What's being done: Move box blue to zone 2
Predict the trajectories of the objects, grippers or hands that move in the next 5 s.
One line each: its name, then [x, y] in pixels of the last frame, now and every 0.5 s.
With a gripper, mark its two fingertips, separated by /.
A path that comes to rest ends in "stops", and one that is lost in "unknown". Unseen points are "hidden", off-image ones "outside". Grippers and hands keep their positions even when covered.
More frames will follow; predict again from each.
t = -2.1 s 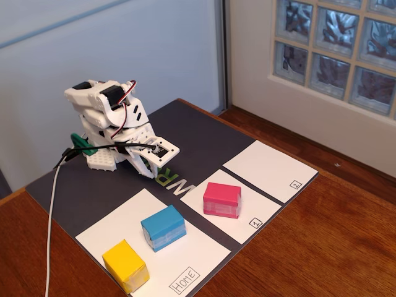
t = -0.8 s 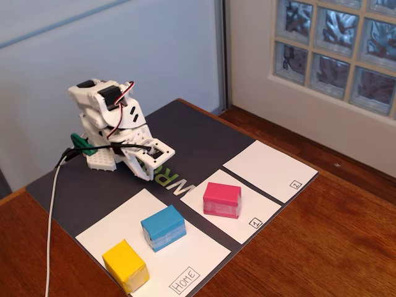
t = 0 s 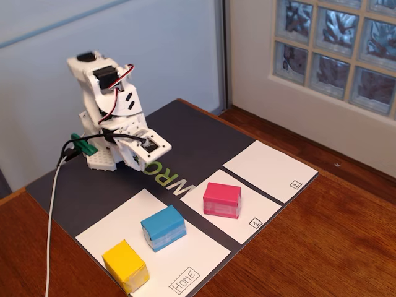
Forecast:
gripper: [141, 171]/[141, 171] [135, 182]/[135, 182] [146, 216]/[146, 216] [162, 206]/[162, 206] [161, 193]/[161, 193] [153, 194]/[153, 194] [148, 193]/[172, 230] [146, 187]/[175, 236] [147, 188]/[172, 238] [154, 200]/[180, 248] [157, 211]/[177, 250]

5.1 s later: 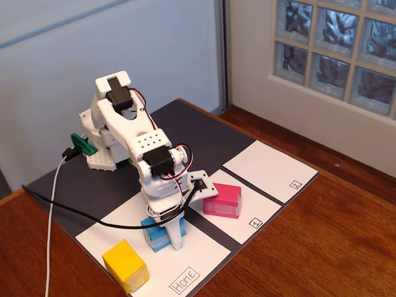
blue box: [163, 228] [163, 226] [161, 217] [162, 194] [160, 158] [164, 134] [166, 132] [176, 129] [203, 139] [228, 145] [246, 146]
gripper: [157, 213]/[174, 244] [157, 214]/[165, 230] [159, 211]/[168, 228] [159, 189]/[168, 203] [154, 150]/[161, 162] [159, 134]/[163, 146] [164, 131]/[162, 144] [175, 130]/[170, 141] [207, 139]/[200, 150] [239, 145]/[232, 156] [256, 147]/[248, 158]

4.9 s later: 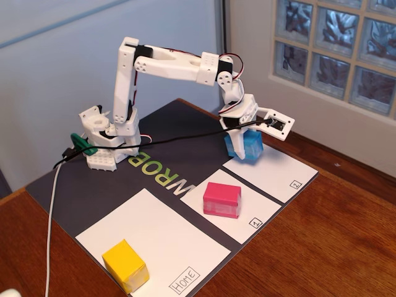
blue box: [244, 144] [254, 155] [256, 156] [257, 158] [256, 160] stops
gripper: [254, 144]/[246, 155] [265, 154]/[256, 165] [266, 158]/[258, 169] [265, 158]/[258, 171] [266, 157]/[256, 176] [264, 152]/[254, 170] [263, 131]/[254, 149] [240, 121]/[238, 124] [206, 135]/[206, 135] [162, 162]/[161, 162] [150, 169]/[150, 169]

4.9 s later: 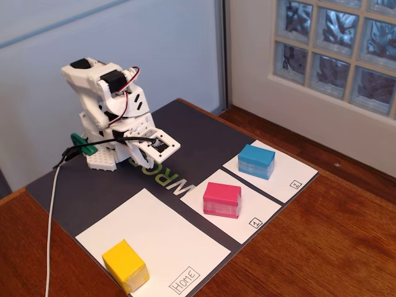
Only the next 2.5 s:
gripper: [150, 168]/[150, 168] [150, 174]/[149, 175] stops

